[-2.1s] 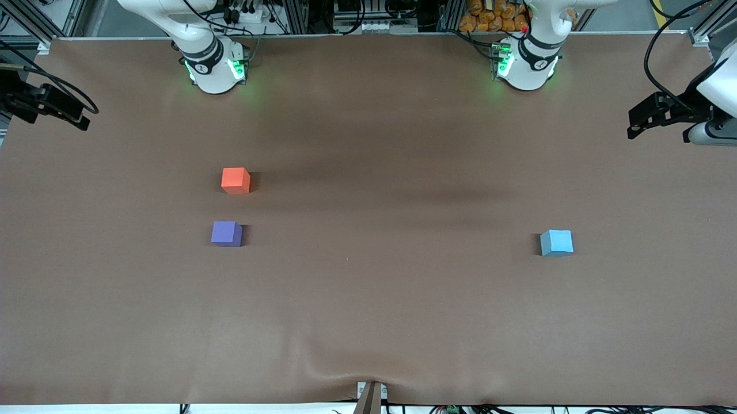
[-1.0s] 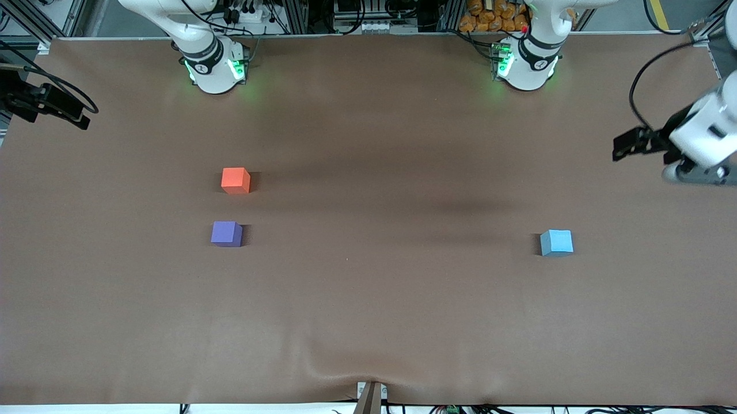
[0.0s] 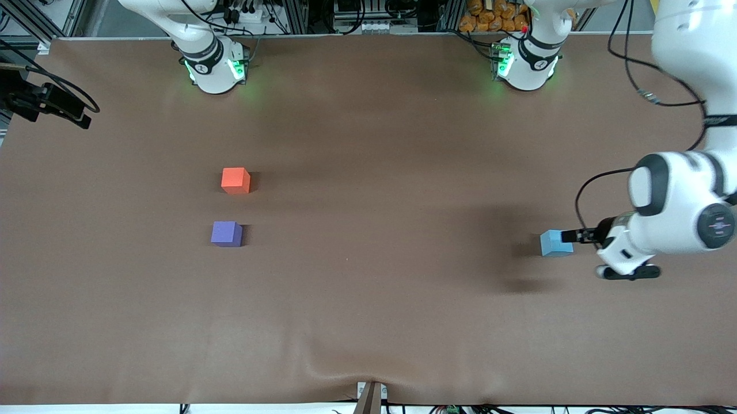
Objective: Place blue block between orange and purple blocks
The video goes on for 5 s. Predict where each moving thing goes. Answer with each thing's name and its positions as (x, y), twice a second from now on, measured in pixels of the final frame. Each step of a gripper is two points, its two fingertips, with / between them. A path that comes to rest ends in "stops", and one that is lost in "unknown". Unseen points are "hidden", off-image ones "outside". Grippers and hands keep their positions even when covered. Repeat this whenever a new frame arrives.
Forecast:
light blue block: (556, 243) (556, 243) (556, 243) (552, 250) hidden hidden hidden hidden (347, 179) stops
robot's left gripper: (564, 238)/(597, 236) (550, 240)/(581, 239) (542, 240)/(570, 240) (546, 249)/(564, 250) (490, 238)/(509, 237) (386, 200)/(404, 198) (340, 177)/(357, 177) (331, 178)/(359, 179) (354, 181)/(391, 178) (464, 208)/(504, 199) (545, 199)/(587, 195)
robot's right gripper: (39, 117)/(87, 124) (39, 117)/(87, 124) (37, 117)/(85, 124) (37, 117)/(85, 124) (37, 116)/(85, 123) (37, 116)/(85, 123) (37, 116)/(85, 123) (41, 118)/(88, 125) (97, 143)/(140, 147) (186, 164)/(226, 163) (299, 168)/(333, 166)

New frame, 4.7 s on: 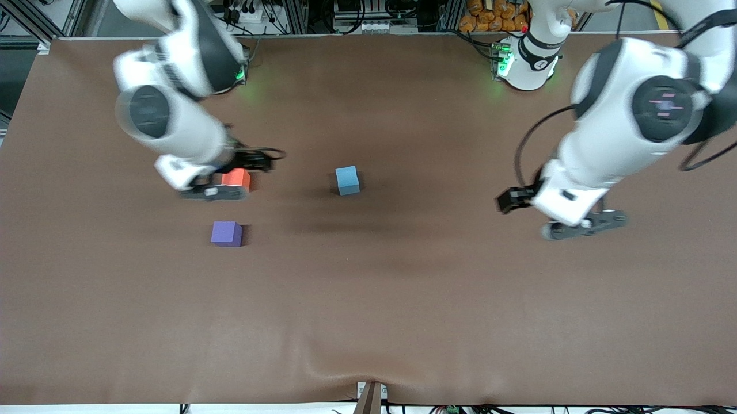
light blue block: (347, 179) (347, 179) (347, 180) (349, 180) (315, 186) (262, 194) (227, 203) stops
robot's left gripper: (507, 209)/(548, 201) (568, 187)/(612, 186) (617, 158)/(664, 162) (619, 144)/(669, 146) (622, 143)/(672, 145) (624, 143)/(675, 145) (623, 143)/(674, 145) stops
robot's right gripper: (231, 168)/(268, 169) (325, 175)/(357, 172) (332, 180)/(362, 175) (335, 179)/(363, 173) (331, 183)/(348, 180) (247, 190)/(265, 189) (211, 200)/(227, 199) (211, 203)/(227, 201) (218, 205)/(232, 204) (220, 205)/(234, 204) (211, 202)/(239, 200)

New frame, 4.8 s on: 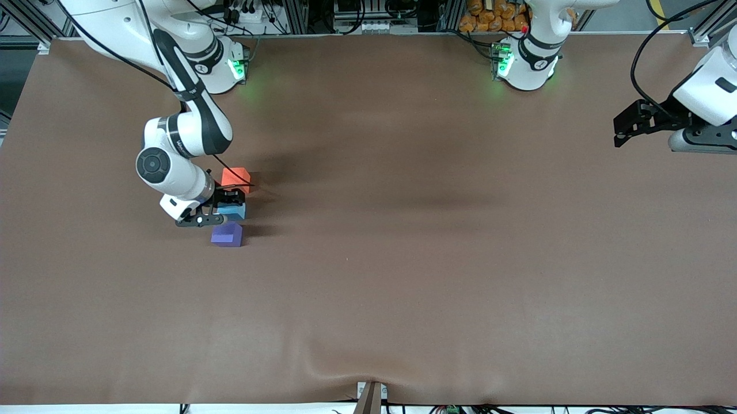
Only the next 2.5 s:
robot's right gripper: (216, 205)/(239, 203) (184, 204)/(219, 200) (89, 181)/(133, 177) (39, 134)/(89, 133) (36, 126)/(84, 127) (17, 129)/(71, 132)

